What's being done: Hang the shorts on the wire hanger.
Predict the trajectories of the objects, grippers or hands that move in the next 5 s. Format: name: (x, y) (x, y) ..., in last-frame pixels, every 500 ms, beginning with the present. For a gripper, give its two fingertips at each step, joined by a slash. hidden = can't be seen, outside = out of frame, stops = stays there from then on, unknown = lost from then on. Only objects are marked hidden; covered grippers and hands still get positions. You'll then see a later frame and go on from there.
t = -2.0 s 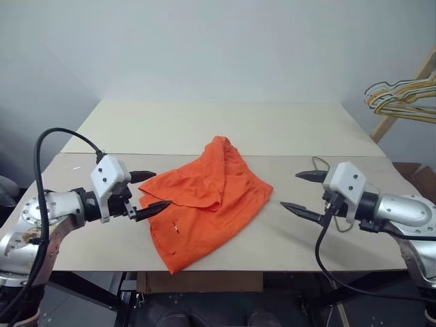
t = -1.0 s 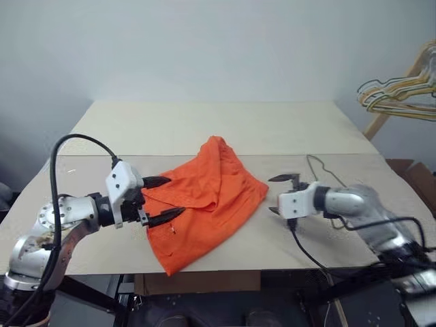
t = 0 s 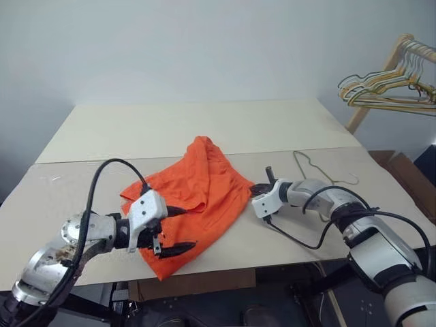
orange shorts: (187, 205) (185, 206) (183, 207) (190, 192) (197, 190) (199, 76) (205, 113) (193, 181) (194, 205) (197, 212) (200, 211)
olive green wire hanger: (320, 183) (318, 182) (315, 181) (318, 182) (319, 182) (316, 181) (308, 178) (301, 177) (314, 181) (315, 182) (321, 185)
left gripper: (188, 211)/(197, 244) (178, 245)/(186, 272) (172, 260)/(173, 264) (148, 236)/(149, 239) (150, 192)/(150, 196) (130, 33)/(130, 37) (149, 93)/(150, 97) (152, 221)/(152, 225) (159, 265)/(157, 272) (168, 242)/(168, 260) (192, 170)/(204, 202)
right gripper: (249, 188)/(251, 191) (247, 187)/(249, 190) (248, 189)/(249, 193) (256, 197)/(257, 200) (256, 177)/(257, 180) (267, 56)/(267, 60) (267, 115)/(267, 119) (256, 189)/(256, 193) (266, 214)/(267, 220) (287, 217)/(285, 225) (334, 193)/(323, 196)

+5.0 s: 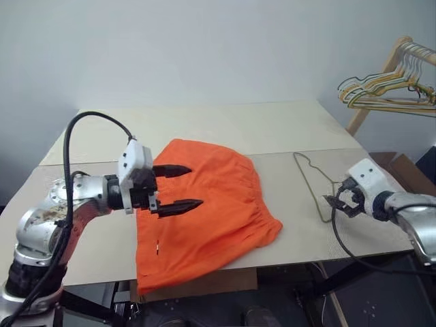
orange shorts: (200, 211) (198, 212) (200, 211) (198, 212) (194, 214) (191, 215) (189, 215) (189, 215) (200, 211) (203, 210) (205, 210)
olive green wire hanger: (321, 185) (319, 183) (338, 178) (274, 143) (241, 143) (230, 151) (221, 160) (218, 171) (228, 166) (231, 167) (245, 175)
left gripper: (192, 170)/(204, 202) (194, 170)/(204, 202) (189, 173)/(199, 204) (181, 141)/(196, 167) (193, 153)/(205, 176) (194, 166)/(202, 183) (185, 177)/(189, 186) (182, 187)/(182, 190) (190, 183)/(190, 187) (192, 183)/(193, 188) (193, 181)/(194, 195)
right gripper: (334, 193)/(323, 196) (330, 202)/(325, 208) (330, 204)/(329, 207) (304, 159)/(304, 162) (280, 142)/(280, 146) (275, 141)/(274, 151) (277, 141)/(274, 164) (275, 149)/(273, 183) (261, 169)/(261, 191) (262, 183)/(261, 187) (274, 204)/(274, 208)

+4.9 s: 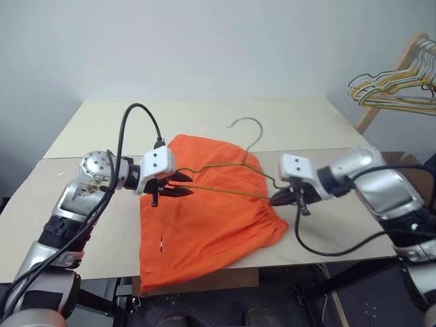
orange shorts: (205, 210) (205, 210) (204, 210) (205, 210) (203, 209) (204, 208) (202, 208) (206, 206) (207, 203) (201, 208) (191, 218)
olive green wire hanger: (238, 172) (270, 187) (301, 201) (327, 208) (307, 201) (291, 195) (279, 191) (276, 177) (267, 157) (242, 154) (223, 168)
left gripper: (193, 181)/(194, 193) (190, 181)/(193, 201) (187, 182)/(192, 210) (185, 183)/(190, 217) (184, 184)/(189, 217) (183, 184)/(189, 218) (182, 184)/(187, 217) (182, 184)/(187, 218) (180, 171)/(185, 205) (178, 147)/(180, 181) (190, 151)/(183, 183)
right gripper: (269, 200)/(269, 204) (292, 220)/(292, 224) (314, 241)/(314, 245) (337, 253)/(337, 256) (315, 243)/(315, 246) (294, 233)/(295, 236) (282, 225)/(283, 229) (278, 212)/(279, 215) (280, 195)/(279, 198) (273, 181)/(272, 184) (265, 176)/(265, 180)

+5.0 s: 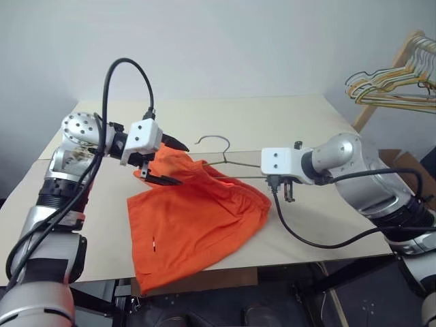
orange shorts: (191, 218) (184, 221) (183, 223) (183, 223) (183, 223) (183, 222) (183, 221) (182, 220) (193, 220) (205, 220) (206, 220)
olive green wire hanger: (223, 168) (219, 164) (214, 170) (213, 172) (213, 173) (211, 166) (210, 157) (208, 148) (201, 158) (194, 169) (192, 178)
left gripper: (190, 151)/(183, 183) (193, 158)/(186, 187) (189, 167)/(182, 196) (186, 180)/(184, 189) (188, 181)/(187, 185) (187, 179)/(186, 182) (184, 176)/(183, 179) (181, 173)/(181, 176) (173, 180)/(173, 184) (166, 188)/(165, 191) (163, 194)/(163, 198)
right gripper: (265, 176)/(265, 180) (262, 188)/(262, 192) (256, 197)/(256, 200) (255, 197)/(255, 201) (255, 193)/(255, 204) (251, 199)/(251, 209) (246, 207)/(246, 213) (243, 212)/(243, 215) (256, 202)/(256, 206) (269, 193)/(269, 196) (269, 190)/(269, 193)

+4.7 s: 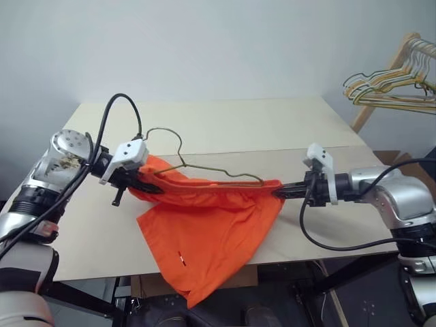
orange shorts: (207, 220) (205, 220) (204, 220) (203, 222) (202, 223) (203, 222) (205, 221) (209, 220) (213, 220) (217, 219) (222, 220)
olive green wire hanger: (193, 172) (192, 182) (191, 190) (194, 188) (196, 185) (198, 183) (202, 184) (208, 185) (213, 184) (218, 183) (227, 189)
left gripper: (164, 190)/(163, 193) (163, 197)/(162, 200) (163, 202)/(162, 205) (169, 199)/(168, 202) (170, 196)/(170, 200) (172, 193)/(171, 196) (170, 178)/(169, 191) (166, 172)/(164, 188) (159, 178)/(158, 188) (153, 183)/(152, 187) (150, 175)/(150, 178)
right gripper: (272, 191)/(272, 194) (267, 190)/(267, 193) (262, 187)/(261, 193) (254, 176)/(247, 194) (220, 163)/(214, 189) (200, 175)/(197, 184) (202, 180)/(202, 183) (208, 181)/(208, 184) (213, 180)/(212, 183) (217, 179)/(217, 183) (228, 185)/(227, 188)

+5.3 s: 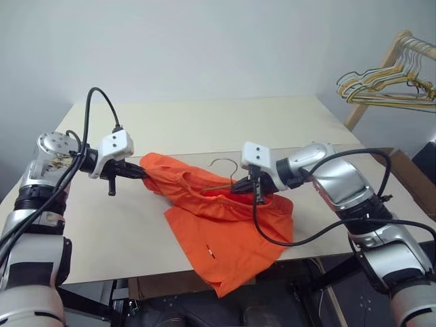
orange shorts: (225, 221) (225, 221) (232, 214) (230, 213) (230, 210) (231, 213) (229, 212) (227, 212) (226, 213) (233, 214) (275, 209)
olive green wire hanger: (231, 191) (225, 181) (227, 169) (228, 162) (226, 156) (216, 163) (213, 162) (212, 164) (212, 165) (235, 172) (310, 160)
left gripper: (149, 174)/(149, 177) (161, 167)/(159, 181) (178, 146)/(174, 174) (190, 150)/(187, 176) (191, 163)/(190, 171) (184, 180)/(184, 184) (182, 181)/(181, 185) (179, 182)/(178, 185) (178, 183)/(178, 186) (180, 153)/(180, 177) (195, 108)/(201, 133)
right gripper: (231, 187)/(230, 191) (223, 178)/(223, 181) (225, 164)/(224, 168) (224, 158)/(224, 162) (224, 153)/(223, 156) (255, 125)/(245, 147) (271, 151)/(264, 179) (266, 164)/(262, 186) (260, 180)/(259, 188) (274, 203)/(273, 207) (324, 210)/(324, 214)

